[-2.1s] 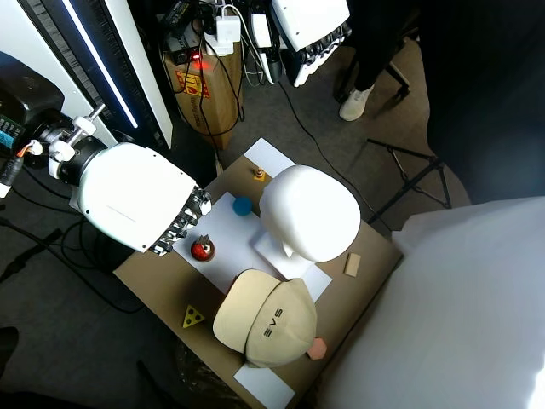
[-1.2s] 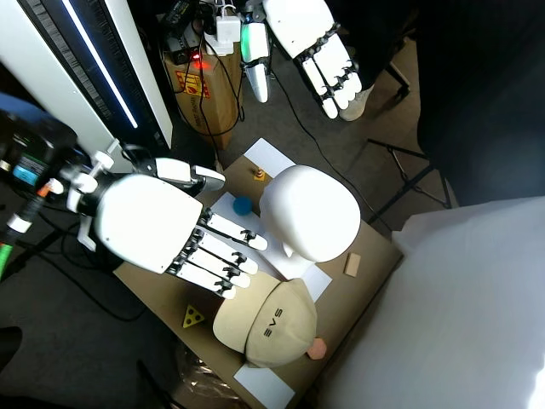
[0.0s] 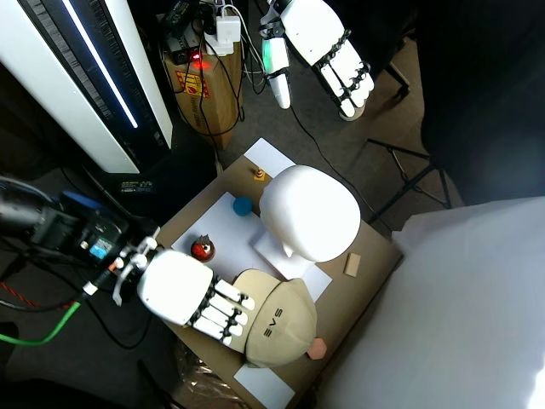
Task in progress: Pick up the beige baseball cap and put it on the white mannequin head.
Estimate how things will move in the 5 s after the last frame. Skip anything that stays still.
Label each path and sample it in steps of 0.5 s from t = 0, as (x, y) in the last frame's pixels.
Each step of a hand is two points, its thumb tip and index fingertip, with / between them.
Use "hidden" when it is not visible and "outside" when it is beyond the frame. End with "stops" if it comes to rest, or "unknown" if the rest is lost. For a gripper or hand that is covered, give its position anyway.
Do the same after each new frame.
beige baseball cap: (267, 318) (267, 318) (267, 318) (267, 318) (267, 318) (267, 318) (268, 319) (270, 320) (271, 321) (280, 323) (307, 326)
left five-fingered robot hand: (218, 279)/(254, 306) (231, 291)/(265, 314) (244, 300)/(277, 321) (254, 302)/(290, 319) (255, 302)/(289, 319) (255, 303)/(287, 320) (257, 306)/(286, 321) (262, 309)/(283, 321) (264, 311)/(275, 319) (277, 311)/(285, 313) (309, 309)/(319, 301)
right five-fingered robot hand: (285, 107)/(351, 116) (287, 108)/(352, 116) (288, 109)/(354, 116) (290, 109)/(355, 116) (292, 112)/(355, 118) (286, 122)/(349, 128) (285, 130)/(348, 135) (289, 132)/(352, 136) (290, 131)/(353, 134) (289, 132)/(352, 135) (283, 138)/(346, 142)

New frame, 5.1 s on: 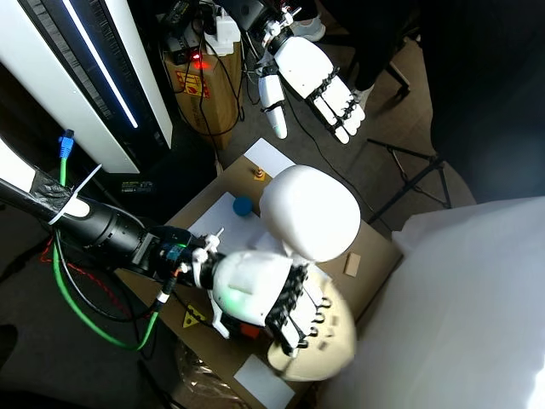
beige baseball cap: (310, 326) (368, 301) (385, 262) (362, 230) (337, 213) (320, 203) (313, 202) (309, 203) (305, 204) (300, 205) (295, 208)
left five-fingered robot hand: (312, 309)/(323, 300) (347, 267)/(363, 253) (363, 219)/(384, 202) (340, 183)/(360, 167) (304, 162)/(321, 147) (275, 149)/(290, 134) (266, 152)/(277, 138) (258, 158)/(268, 147) (250, 164)/(261, 154) (242, 167)/(253, 157) (236, 169)/(247, 161)
right five-fingered robot hand: (283, 138)/(346, 142) (284, 137)/(349, 142) (292, 134)/(357, 138) (294, 129)/(359, 133) (295, 128)/(360, 132) (298, 128)/(360, 132) (298, 128)/(357, 133) (297, 127)/(356, 132) (294, 126)/(353, 131) (283, 125)/(342, 132) (268, 127)/(328, 135)

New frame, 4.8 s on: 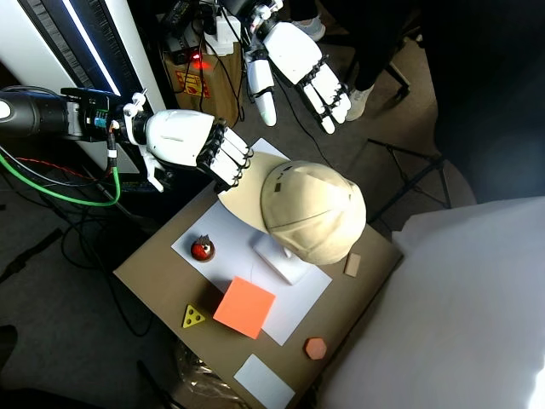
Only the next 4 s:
left five-fingered robot hand: (238, 169)/(249, 160) (233, 171)/(244, 164) (230, 172)/(243, 165) (228, 171)/(247, 161) (225, 169)/(251, 157) (217, 148)/(256, 161) (202, 107)/(258, 168) (191, 123)/(238, 180) (187, 167)/(211, 203)
right five-fingered robot hand: (271, 125)/(331, 133) (261, 131)/(321, 140) (257, 133)/(316, 143) (259, 130)/(319, 140) (262, 127)/(322, 137) (266, 120)/(328, 130) (267, 112)/(336, 122) (265, 105)/(331, 117) (268, 98)/(321, 111)

